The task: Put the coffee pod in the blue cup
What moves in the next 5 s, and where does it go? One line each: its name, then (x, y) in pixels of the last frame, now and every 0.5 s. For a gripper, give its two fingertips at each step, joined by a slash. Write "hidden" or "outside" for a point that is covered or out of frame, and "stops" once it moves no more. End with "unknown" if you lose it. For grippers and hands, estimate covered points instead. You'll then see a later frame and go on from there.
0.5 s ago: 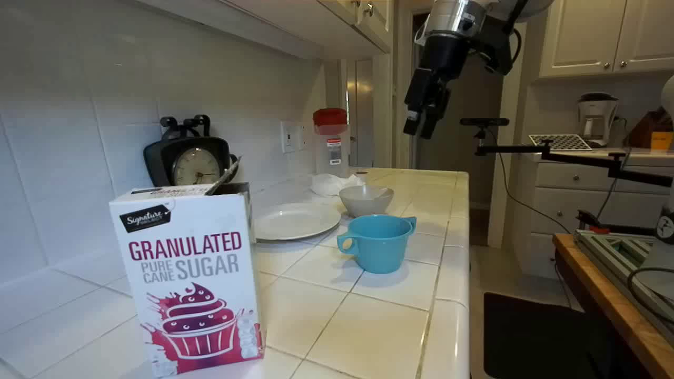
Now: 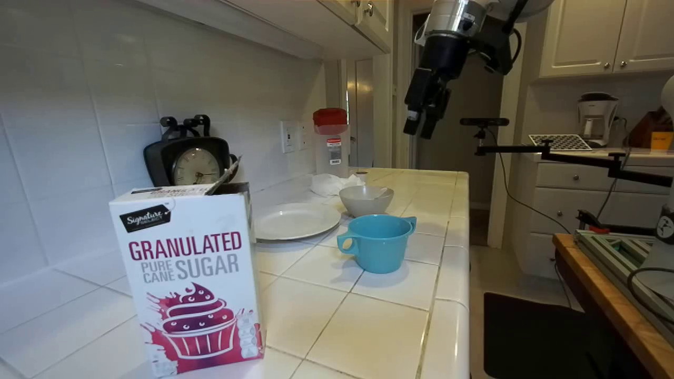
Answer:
gripper: (423, 138)/(409, 134) (426, 147)/(409, 145) (421, 149)/(398, 146) (411, 154)/(387, 152) (395, 158)/(370, 156) (386, 163)/(363, 162) (377, 163)/(354, 163) (376, 166)/(353, 167) (375, 171)/(351, 172) (370, 175)/(352, 176) (368, 174)/(355, 175)

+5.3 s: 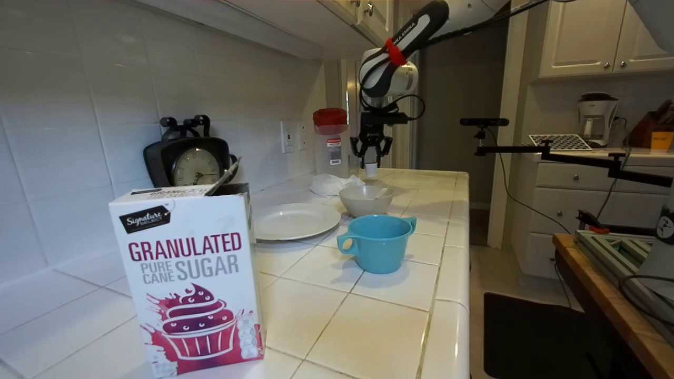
white coffee pod: (371, 169) (376, 162) (365, 159) (358, 163) (360, 182) (367, 193) (377, 201) (384, 218) (382, 234) (381, 241) (380, 241)
gripper: (376, 166)/(363, 167) (382, 158)/(367, 159) (371, 155)/(353, 155) (357, 159)/(340, 160) (357, 177)/(340, 181) (374, 175)/(360, 181) (381, 187)/(367, 193) (382, 207)/(369, 213) (379, 224)/(365, 231) (389, 207)/(367, 219) (400, 161)/(378, 167)

